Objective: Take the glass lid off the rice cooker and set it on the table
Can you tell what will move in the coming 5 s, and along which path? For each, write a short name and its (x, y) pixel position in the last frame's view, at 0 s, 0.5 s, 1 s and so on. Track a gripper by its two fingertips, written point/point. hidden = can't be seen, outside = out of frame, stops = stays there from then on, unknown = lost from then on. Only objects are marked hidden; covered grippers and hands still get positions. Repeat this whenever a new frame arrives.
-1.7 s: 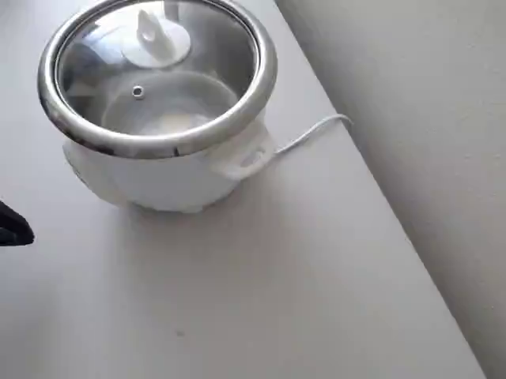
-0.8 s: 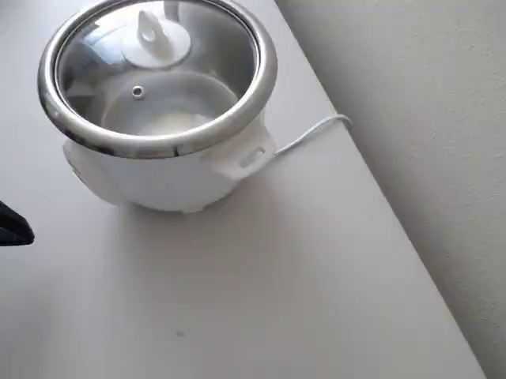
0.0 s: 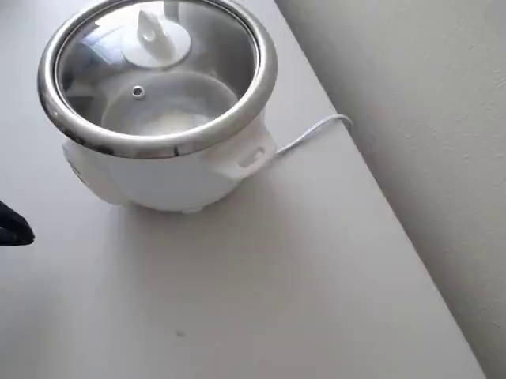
black robot gripper: (33, 235)/(32, 241) (33, 235)/(32, 241) (33, 235)/(32, 241) (33, 235)/(32, 241) (33, 235)/(32, 241) (33, 235)/(32, 241) (33, 235)/(32, 241) (33, 235)/(32, 241) (25, 162)/(22, 188) (17, 88)/(13, 136) (60, 37)/(67, 73)

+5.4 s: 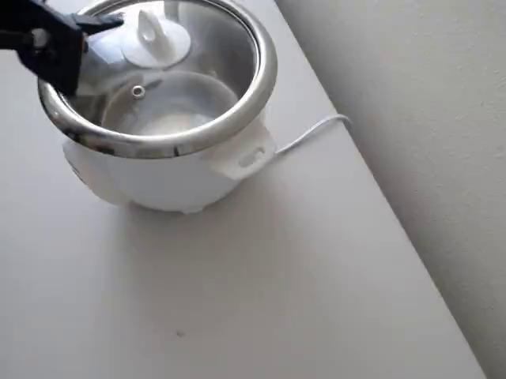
glass lid with white handle: (157, 66) (157, 66) (147, 55) (131, 35) (114, 16) (102, 165) (89, 314) (101, 332) (119, 317) (136, 302) (123, 298)
black robot gripper: (104, 0)/(123, 21) (126, 0)/(141, 23) outside outside outside outside (102, 328)/(89, 328) (121, 312)/(106, 315) (145, 292)/(128, 300) (169, 272)/(150, 284) (176, 259)/(142, 279)

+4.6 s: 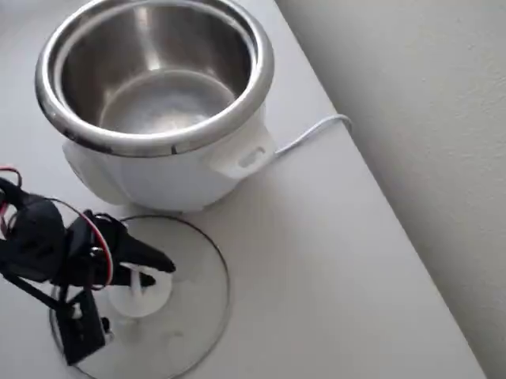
glass lid with white handle: (140, 299) (118, 298) (96, 296) (69, 290) (91, 291) (127, 295) (155, 298) stops
black robot gripper: (174, 268)/(154, 281) (177, 257)/(140, 279) (180, 245)/(125, 276) (157, 243)/(93, 267) (160, 239)/(101, 264) (168, 234)/(120, 261) (164, 230)/(126, 258) (104, 231)/(82, 250) (45, 232)/(37, 242) (24, 236)/(22, 242) (29, 240)/(27, 246)

